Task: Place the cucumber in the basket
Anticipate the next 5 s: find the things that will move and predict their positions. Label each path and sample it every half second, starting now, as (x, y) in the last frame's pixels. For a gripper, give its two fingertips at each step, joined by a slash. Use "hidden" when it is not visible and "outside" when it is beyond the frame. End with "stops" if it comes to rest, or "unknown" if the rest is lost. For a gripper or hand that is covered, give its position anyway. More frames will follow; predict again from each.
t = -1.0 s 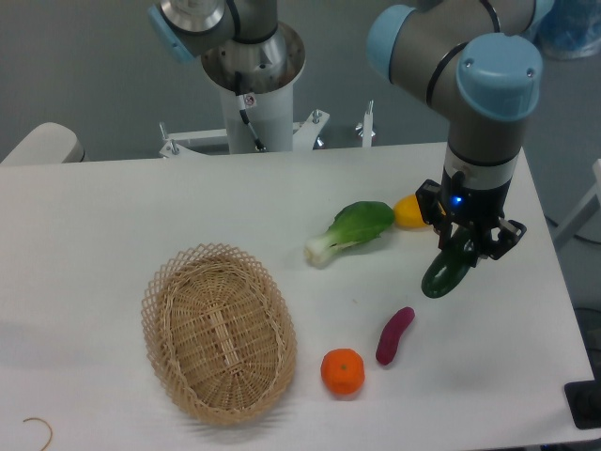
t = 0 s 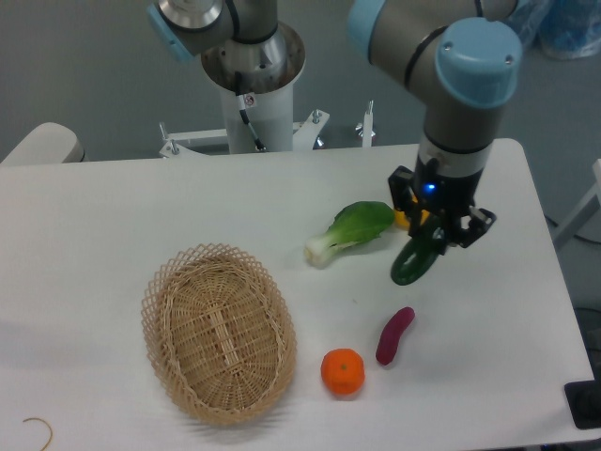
dark green cucumber: (429, 240) (341, 264) (269, 280) (223, 298) (208, 318) (207, 328) (209, 333) stops
gripper: (447, 249)/(416, 232) (359, 275)/(329, 258) (278, 292)/(248, 278) (233, 302)/(203, 291) (225, 331)/(196, 320) (223, 340)/(196, 329) (225, 339)/(197, 327) (234, 345)/(186, 325) (287, 348)/(232, 333) (384, 302)/(329, 280) (434, 268)/(386, 235)

